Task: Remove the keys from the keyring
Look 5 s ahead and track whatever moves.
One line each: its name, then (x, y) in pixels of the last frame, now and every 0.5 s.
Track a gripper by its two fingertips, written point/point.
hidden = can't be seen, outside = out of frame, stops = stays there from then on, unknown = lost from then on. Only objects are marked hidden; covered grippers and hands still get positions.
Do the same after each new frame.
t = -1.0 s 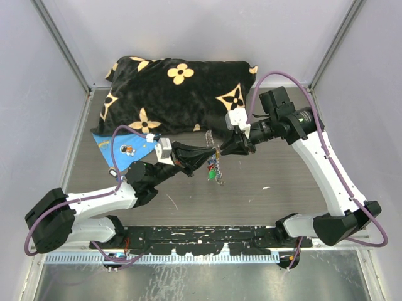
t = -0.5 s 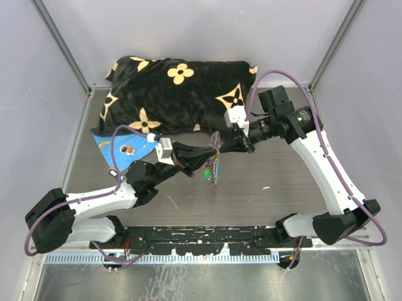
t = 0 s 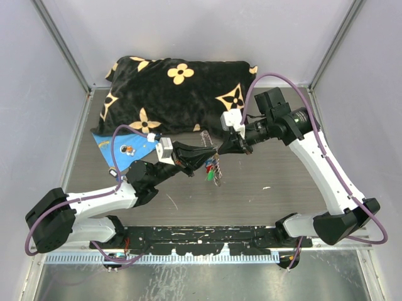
large keyring with blue handle and tagged keys: (212, 159) (216, 162) (213, 159) (206, 157) (183, 159) (173, 171) (178, 176) (195, 176) (210, 173) (220, 158) (220, 157)
small key with yellow tag: (217, 155) (217, 155) (218, 148) (222, 148) (217, 158) (183, 153) (173, 142) hidden hidden hidden hidden
robot's left gripper: (215, 149)/(216, 149) (215, 149)/(216, 149) (214, 148)/(214, 148) (205, 148)/(205, 148) (180, 150)/(181, 151) (171, 163)/(171, 163) (176, 169)/(177, 169) (191, 166)/(191, 166) (213, 160)/(213, 160) (196, 139)/(209, 138) (158, 123)/(175, 131)
robot's right gripper: (218, 152)/(218, 152) (216, 153)/(216, 153) (220, 144)/(220, 144) (226, 144)/(226, 144) (219, 156)/(219, 156) (184, 146)/(185, 145) (204, 132)/(207, 126) (231, 142)/(234, 130) (242, 138)/(246, 127) (247, 136)/(252, 125) (259, 109)/(275, 87)

